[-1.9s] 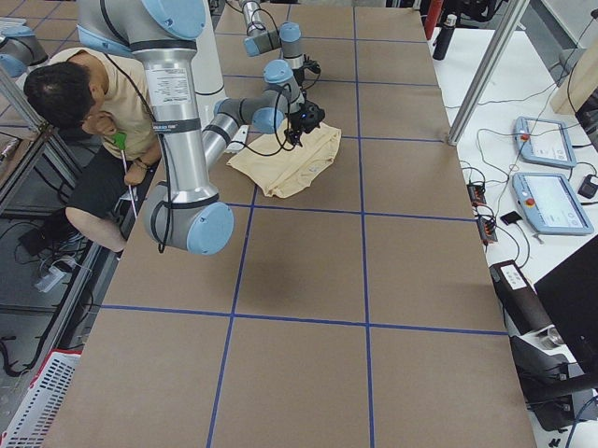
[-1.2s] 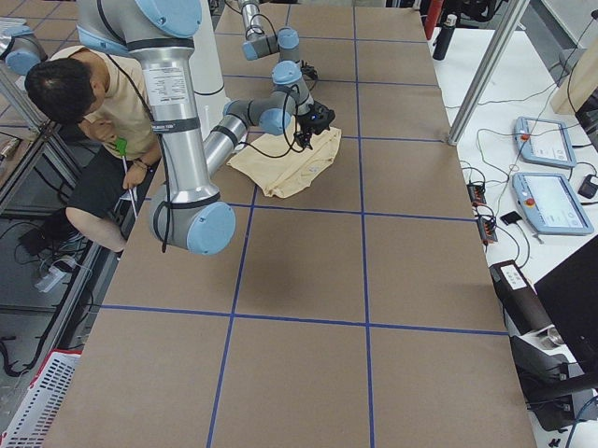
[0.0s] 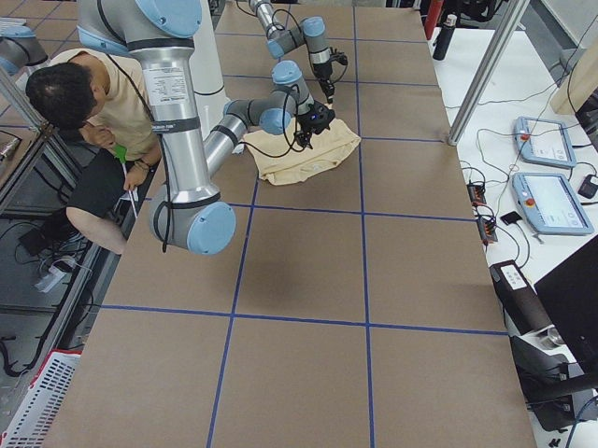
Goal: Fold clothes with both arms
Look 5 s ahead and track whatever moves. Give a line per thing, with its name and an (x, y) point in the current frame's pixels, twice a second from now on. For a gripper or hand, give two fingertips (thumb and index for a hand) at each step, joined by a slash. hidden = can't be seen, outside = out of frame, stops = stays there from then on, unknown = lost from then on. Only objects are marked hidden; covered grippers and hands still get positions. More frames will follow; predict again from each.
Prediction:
pale yellow shirt: (301, 151) (315, 142) (328, 133) stops
hand on the left: (114, 141)/(110, 147) (113, 138)/(109, 145) (112, 136)/(109, 143) (116, 138)/(113, 144) (115, 139)/(112, 146) (112, 139)/(109, 146) (110, 136)/(107, 143) (108, 133)/(105, 139) stops
robot's left gripper: (330, 104)/(330, 104) (381, 102)/(382, 102) (377, 88)/(381, 90) (365, 74)/(368, 76) (364, 73)/(368, 75) (364, 73)/(367, 75) (362, 73)/(366, 75) (331, 85)/(335, 86) (290, 102)/(295, 105) (281, 105)/(286, 108) (280, 106)/(284, 109)
robot's right gripper: (328, 130)/(312, 148) (330, 127)/(315, 144) (311, 125)/(298, 141) (289, 137)/(277, 152) (287, 136)/(274, 150) (286, 138)/(278, 146) (284, 138)/(284, 138) stops

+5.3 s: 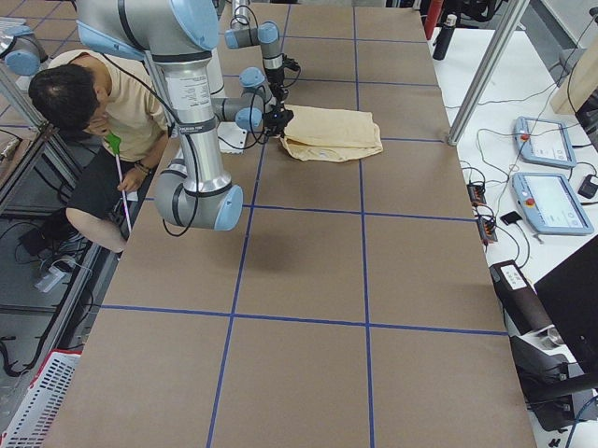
pale yellow shirt: (329, 133) (329, 133) (329, 132) (329, 131) (337, 134) (346, 135) (351, 136) stops
reacher stick with green handle: (121, 178) (121, 179) (122, 180) (123, 180) (120, 183) (118, 193) (118, 205) (119, 208) (119, 203) (120, 198) (120, 196)
hand on the left: (107, 130)/(104, 136) (109, 131)/(106, 138) (111, 133)/(107, 139) (112, 134)/(109, 141) (108, 137)/(104, 144) (107, 149)/(103, 155) (112, 164)/(107, 170) (115, 166)/(111, 172) (117, 153)/(113, 159) (120, 140)/(116, 147) outside
robot's left gripper: (282, 108)/(283, 108) (282, 105)/(282, 105) (283, 96)/(283, 96) (297, 90)/(298, 90) (337, 86)/(337, 86) (358, 92)/(358, 92) (370, 101)/(375, 101) (374, 97)/(388, 95) (376, 82)/(388, 82) (369, 40)/(371, 46) outside/(364, 4)
robot's right gripper: (284, 137)/(284, 137) (284, 135)/(284, 136) (283, 128)/(282, 128) (293, 123)/(293, 123) (329, 131)/(328, 131) (357, 134)/(356, 134) (380, 138)/(379, 138) (403, 134)/(387, 142) (418, 146)/(399, 160) (421, 202)/(413, 226) (414, 263)/(416, 295)

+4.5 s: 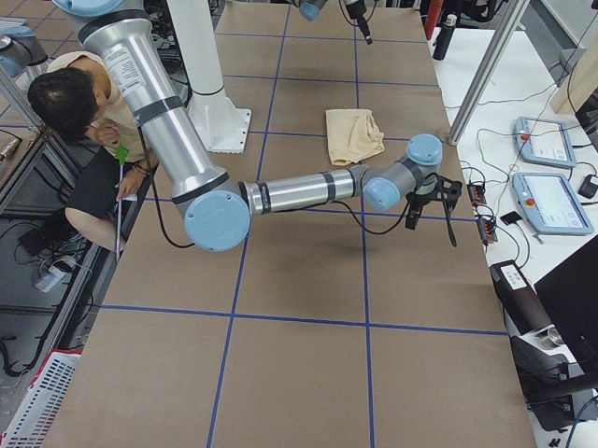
reacher stick with green handle: (120, 198) (120, 196) (120, 194) (121, 192) (121, 189) (121, 187) (121, 189) (120, 191) (118, 191) (116, 190) (117, 184)
robot's left gripper: (369, 41)/(372, 46) outside/(364, 5) outside outside outside outside outside outside outside outside outside
robot's right gripper: (421, 201)/(412, 224) (415, 262)/(416, 294) (391, 277)/(395, 312) (357, 271)/(358, 306) (350, 273)/(351, 307) (352, 269)/(354, 304) (353, 268)/(356, 301) (347, 265)/(350, 298) (342, 269)/(344, 302) stops

